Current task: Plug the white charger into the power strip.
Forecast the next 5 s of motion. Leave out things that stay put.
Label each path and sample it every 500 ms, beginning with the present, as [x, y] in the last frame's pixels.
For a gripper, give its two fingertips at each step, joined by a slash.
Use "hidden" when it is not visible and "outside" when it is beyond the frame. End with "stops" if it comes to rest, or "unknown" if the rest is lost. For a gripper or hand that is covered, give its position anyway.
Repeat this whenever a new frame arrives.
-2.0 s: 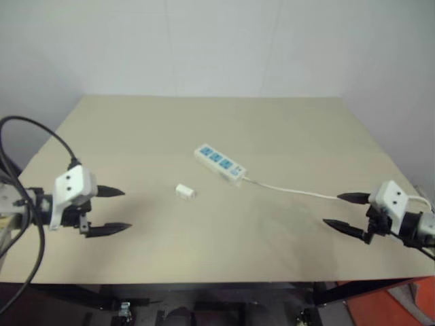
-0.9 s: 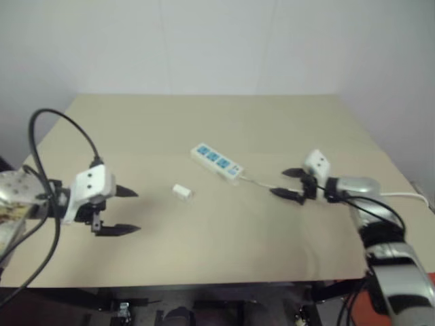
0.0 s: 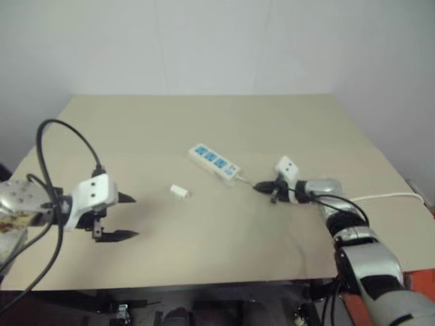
white power strip with blue sockets: [214, 162] [235, 185] stops
left gripper: [136, 201]/[139, 234] [140, 199]/[142, 231] [141, 199]/[142, 231] [141, 200]/[143, 232] [148, 189]/[150, 222] [158, 176]/[159, 208] [183, 168]/[179, 198] [203, 182]/[193, 206] [196, 184]/[184, 206] [192, 186]/[182, 204] [190, 187]/[184, 202]
right gripper: [254, 185]/[252, 188] [278, 212]/[273, 219] [271, 200]/[260, 211] [264, 187]/[247, 202] [261, 191]/[243, 204] stops

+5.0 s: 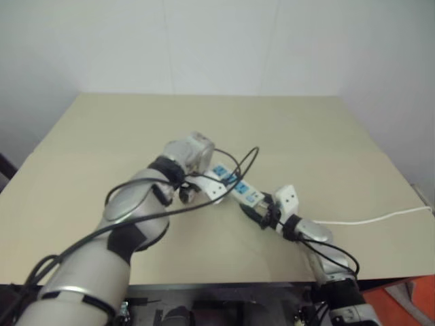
white power strip with blue sockets: [235, 186] [235, 186] [215, 197] [211, 203] [206, 209] [202, 214] [202, 214] [202, 214] [203, 217] stops
white charger: [184, 192] [192, 190] [220, 151] [216, 170] [213, 189] [213, 204] [214, 205] [213, 209] [214, 211] stops
left gripper: [190, 187]/[184, 202] [196, 185]/[191, 199] [230, 143]/[230, 154] [226, 161]/[226, 172] [222, 179]/[222, 189] [221, 192]/[222, 202] [223, 194]/[223, 204] [221, 198]/[221, 209] [223, 202]/[222, 214] [223, 204]/[222, 215] [203, 199]/[204, 215]
right gripper: [258, 192]/[240, 204] [258, 192]/[240, 204] [242, 194]/[229, 215] [237, 197]/[227, 220] [232, 200]/[225, 224] [228, 202]/[223, 228] [228, 202]/[224, 228] [228, 202]/[224, 228] [229, 205]/[224, 230] [230, 206]/[224, 231] [232, 207]/[228, 232]

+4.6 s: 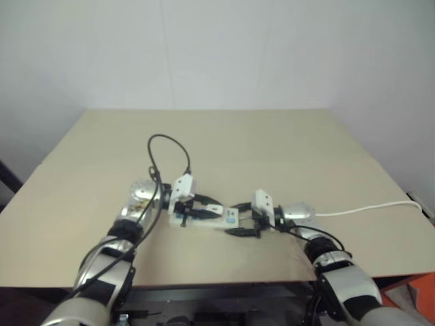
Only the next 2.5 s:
left gripper: [223, 205]/[222, 216] [199, 198]/[199, 215] [174, 190]/[177, 214] [152, 192]/[155, 222] [144, 198]/[148, 229] [146, 196]/[151, 227]
right gripper: [230, 207]/[224, 232] [233, 207]/[229, 232] [236, 207]/[234, 233] [256, 205]/[258, 233] [287, 206]/[289, 236] [294, 207]/[294, 238]

